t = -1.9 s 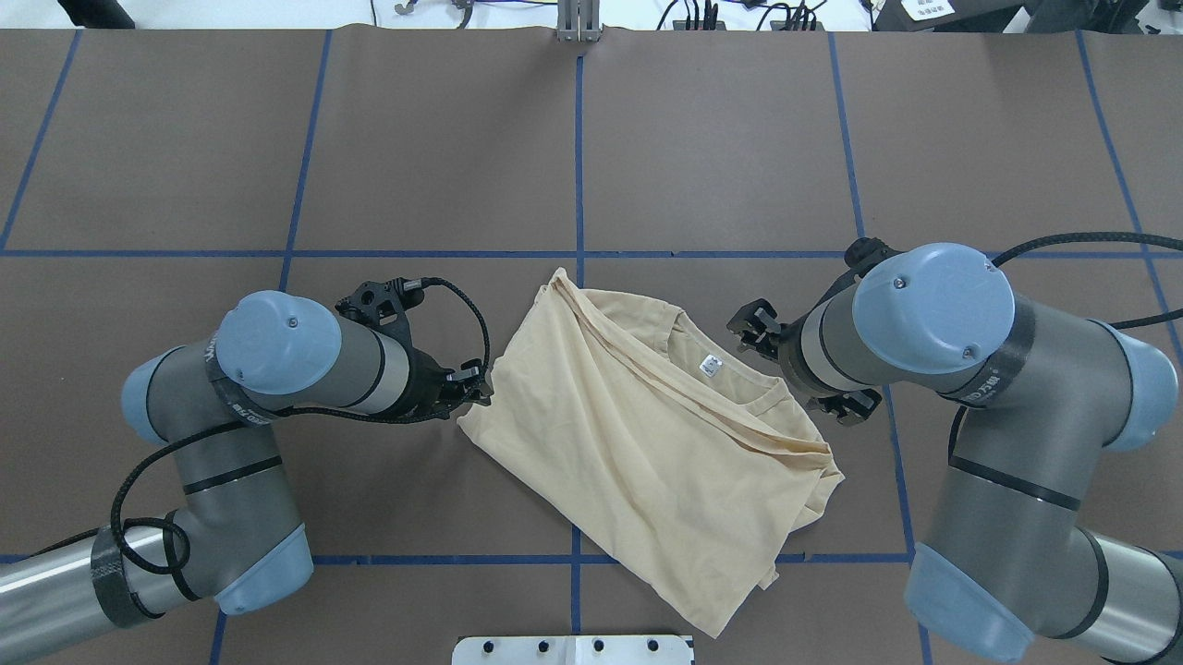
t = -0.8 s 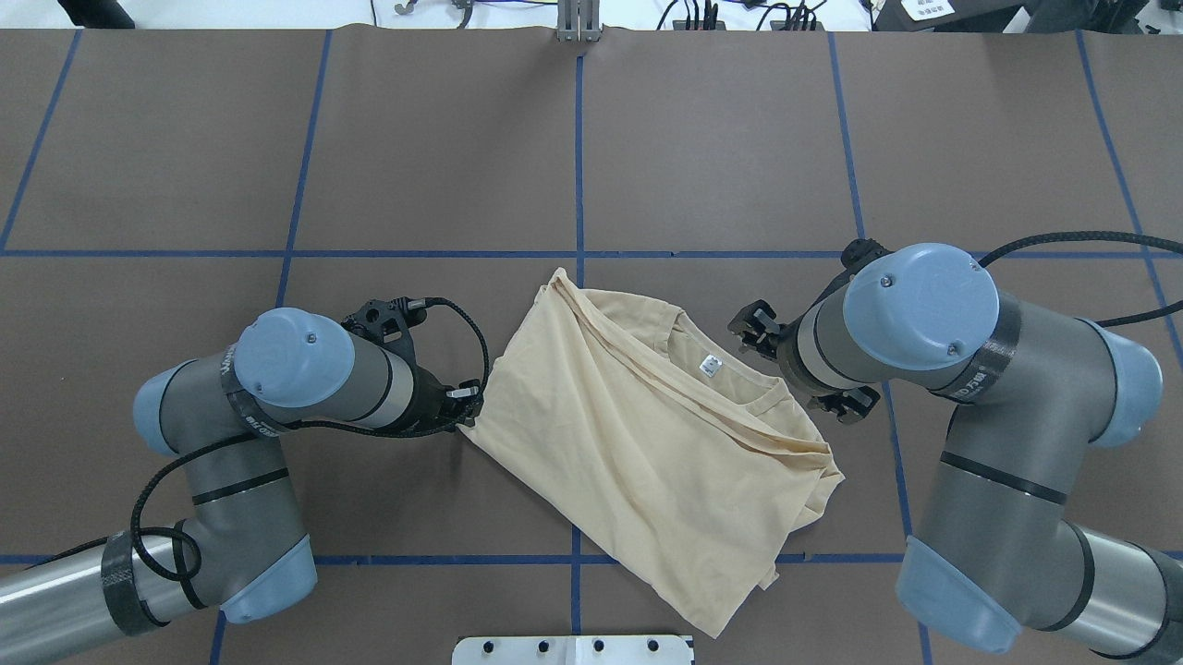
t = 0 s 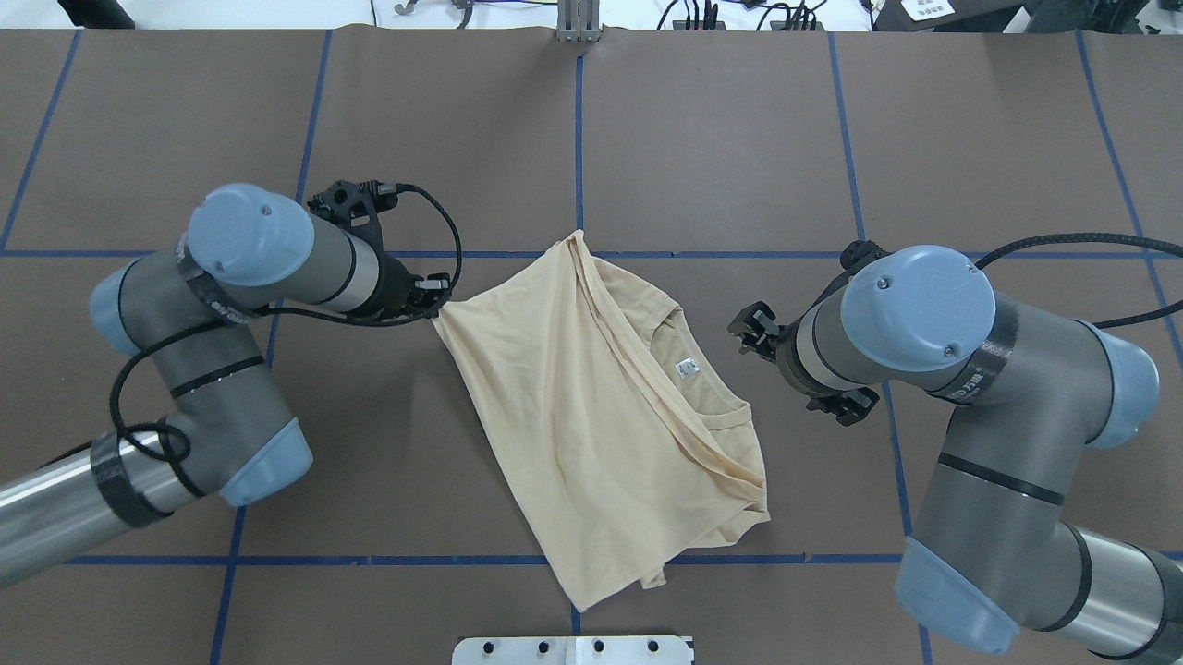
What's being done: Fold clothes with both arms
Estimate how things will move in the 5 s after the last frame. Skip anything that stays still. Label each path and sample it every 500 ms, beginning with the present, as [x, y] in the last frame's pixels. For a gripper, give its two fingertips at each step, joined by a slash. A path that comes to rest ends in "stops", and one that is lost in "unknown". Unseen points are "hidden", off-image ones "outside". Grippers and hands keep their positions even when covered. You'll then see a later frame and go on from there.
cream shirt: [603, 414] [582, 391] [561, 368] [545, 351] stops
robot's left gripper: [436, 314]/[436, 314] [463, 196]/[463, 196] [453, 182]/[471, 178] [385, 206]/[425, 196] [368, 212]/[408, 202] stops
robot's right gripper: [747, 349]/[809, 400] [723, 343]/[784, 393] [660, 340]/[720, 386] [601, 414]/[672, 428] [601, 476]/[636, 468] [612, 477]/[639, 470] [619, 459]/[646, 451] [608, 464]/[638, 455] [610, 469]/[640, 459] [630, 460]/[630, 460] [631, 486]/[632, 485]

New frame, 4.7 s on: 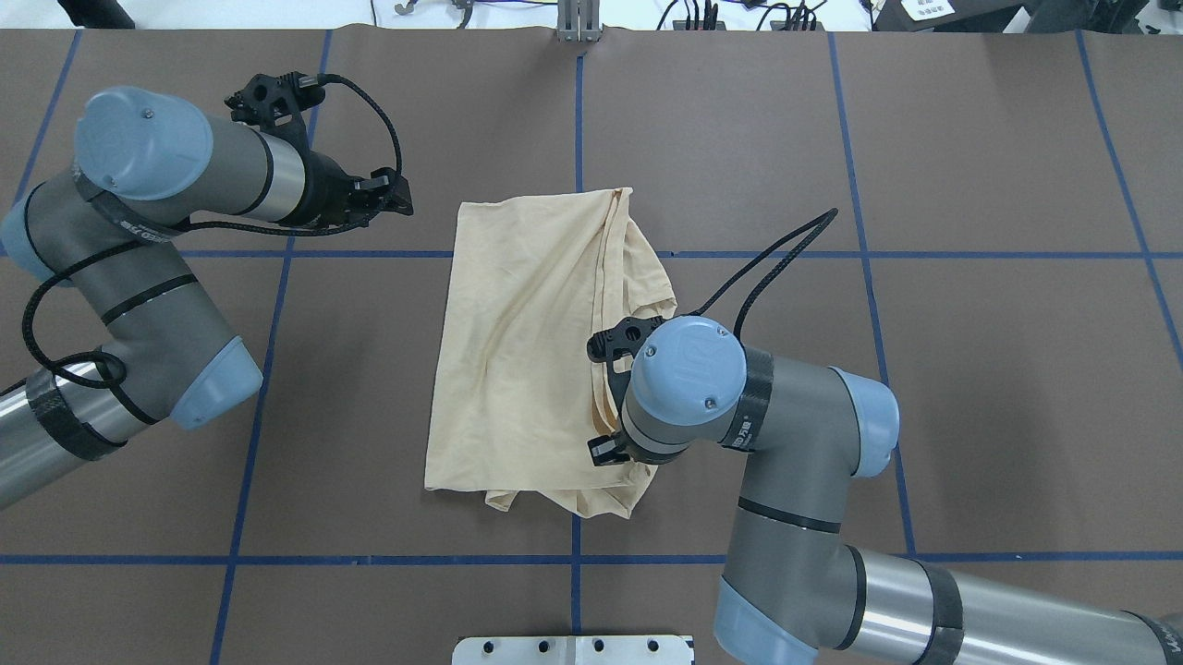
robot's right gripper: [635, 456]/[635, 455] [620, 498]/[620, 498] [619, 471]/[621, 471] [607, 470]/[655, 486] [604, 479]/[642, 501] [606, 485]/[639, 505] [620, 483]/[626, 488] [627, 474]/[628, 475] [628, 478]/[630, 479] [610, 471]/[647, 495] [613, 476]/[646, 498]

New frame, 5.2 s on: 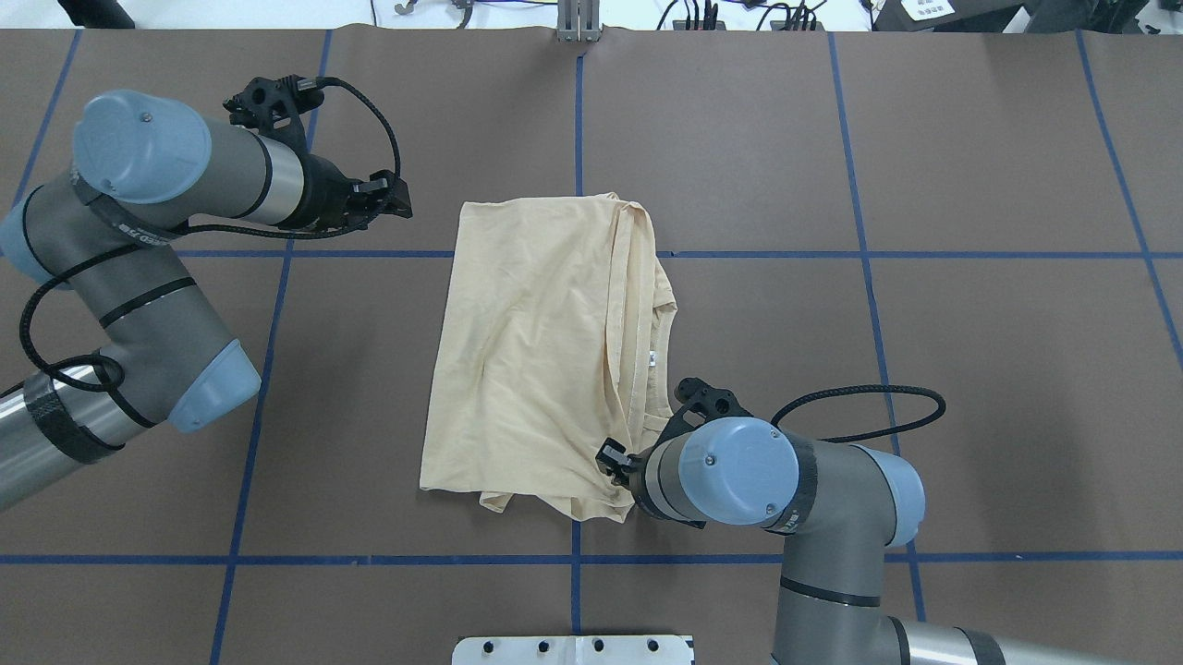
cream shirt: [545, 355] [545, 355] [546, 355] [554, 359] [563, 367] [572, 375] [577, 379] [577, 379] [578, 379] [577, 369] [573, 349]
robot's left gripper: [368, 221]/[409, 211] [369, 220]/[409, 209] [369, 220]/[409, 209] [382, 236]/[422, 218] [419, 372]/[466, 337] [440, 496]/[481, 461] [455, 520]/[489, 492] [458, 529]/[486, 507] [474, 521]/[475, 520] [479, 538]/[480, 536] [457, 416]/[458, 414]
robot's right gripper: [615, 477]/[645, 497] [618, 481]/[640, 496] [629, 484]/[630, 485] [654, 487]/[655, 487] [672, 506]/[673, 507] [675, 511]/[676, 512] [676, 512]/[677, 512] [674, 512]/[676, 513] [673, 512]/[674, 513] [675, 514]/[676, 515] [661, 423]/[662, 425]

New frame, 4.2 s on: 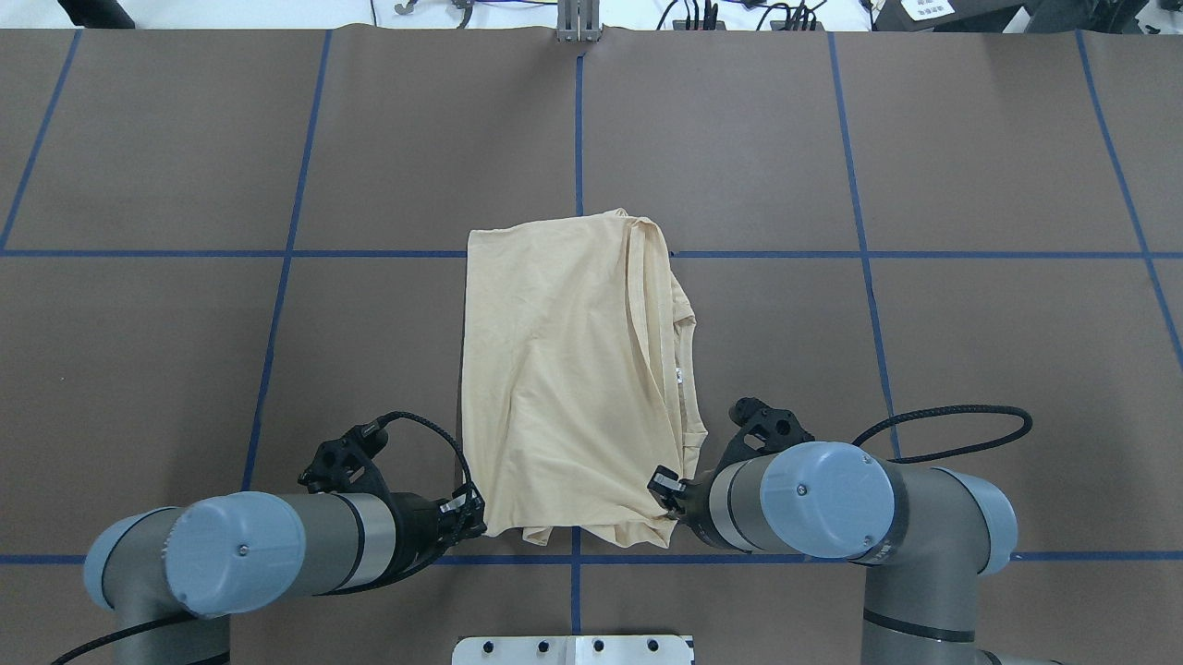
cream shirt: [579, 379] [575, 359] [572, 340] [569, 323] stops
robot's left gripper: [478, 525]/[480, 524] [474, 517]/[475, 516] [453, 333]/[454, 332] [461, 260]/[462, 259] [443, 224]/[448, 219] [387, 197]/[432, 160] [276, 185]/[338, 176] [30, 132]/[98, 160] outside outside outside
robot's right gripper: [673, 512]/[674, 513] [672, 502]/[673, 503] [653, 342]/[654, 343] [641, 263]/[642, 264] [627, 209]/[642, 230] [676, 131]/[720, 178] [833, 142]/[890, 174] [1060, 169]/[1124, 178] outside outside outside

